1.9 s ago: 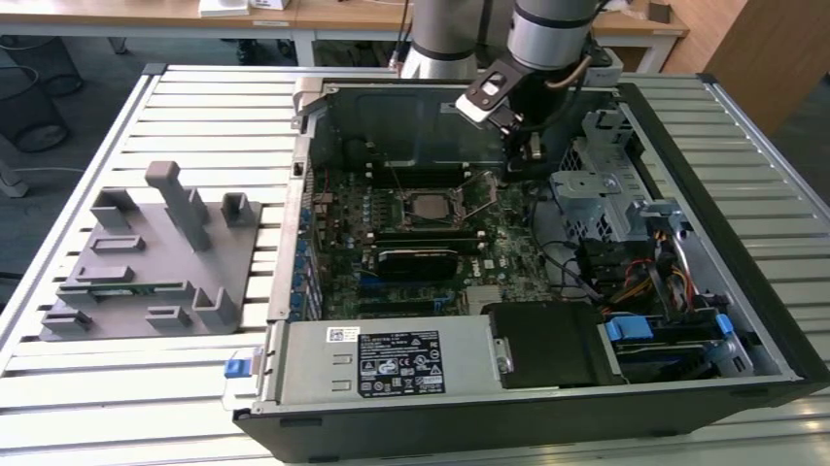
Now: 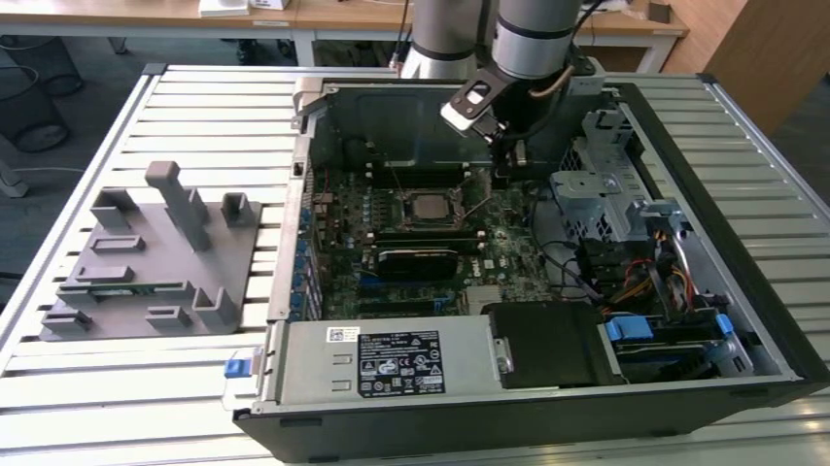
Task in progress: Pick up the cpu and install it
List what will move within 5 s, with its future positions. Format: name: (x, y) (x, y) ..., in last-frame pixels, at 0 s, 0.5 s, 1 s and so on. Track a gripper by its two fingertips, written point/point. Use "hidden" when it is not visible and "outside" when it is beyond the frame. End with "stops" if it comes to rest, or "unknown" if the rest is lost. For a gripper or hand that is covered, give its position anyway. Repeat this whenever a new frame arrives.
metal CPU socket load plate: (475, 194) (471, 193) (468, 191) (466, 190) (463, 190) (460, 190) (457, 190) (454, 190) (436, 202) (431, 206) (431, 206)
gripper: (494, 191)/(494, 191) (488, 191)/(488, 191) (484, 191)/(484, 191) (480, 191)/(480, 191) (475, 191)/(475, 191) (472, 192)/(472, 191) (469, 192)/(469, 191) (466, 192)/(466, 191) (461, 192)/(461, 191) stops

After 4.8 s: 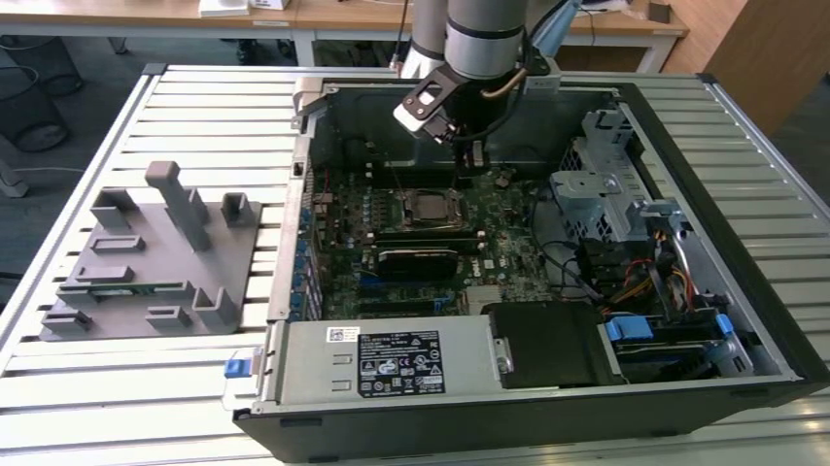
gripper: (459, 192)/(459, 192) (452, 193)/(452, 193) (447, 193)/(447, 193) (445, 193)/(445, 193) (438, 193)/(437, 193) (435, 194)/(435, 193) (429, 195)/(429, 195) (426, 196)/(426, 196) (421, 198)/(421, 198) (418, 201)/(418, 201) (415, 203)/(415, 202)

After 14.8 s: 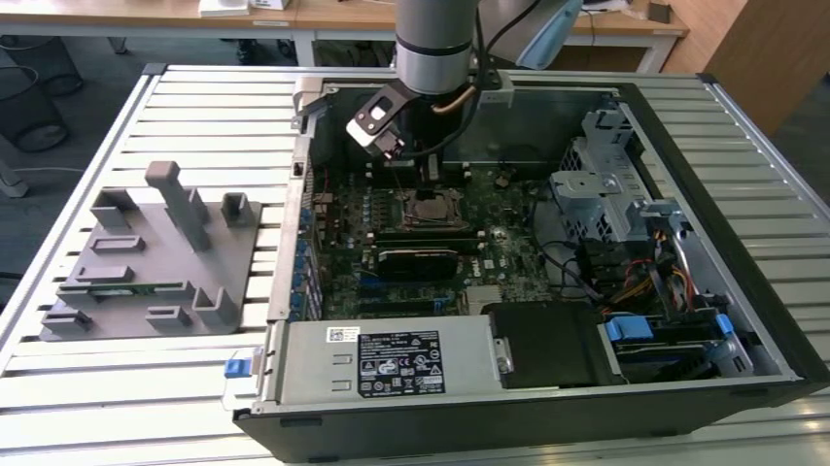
gripper: (423, 203)/(423, 203) (423, 202)/(423, 202) (423, 201)/(423, 201) (423, 200)/(423, 200) (423, 200)/(423, 199) (424, 198)/(423, 198) (424, 197)/(424, 197) (424, 193)/(424, 193) (425, 188)/(424, 188) (425, 180)/(425, 179) (425, 179)/(425, 179)

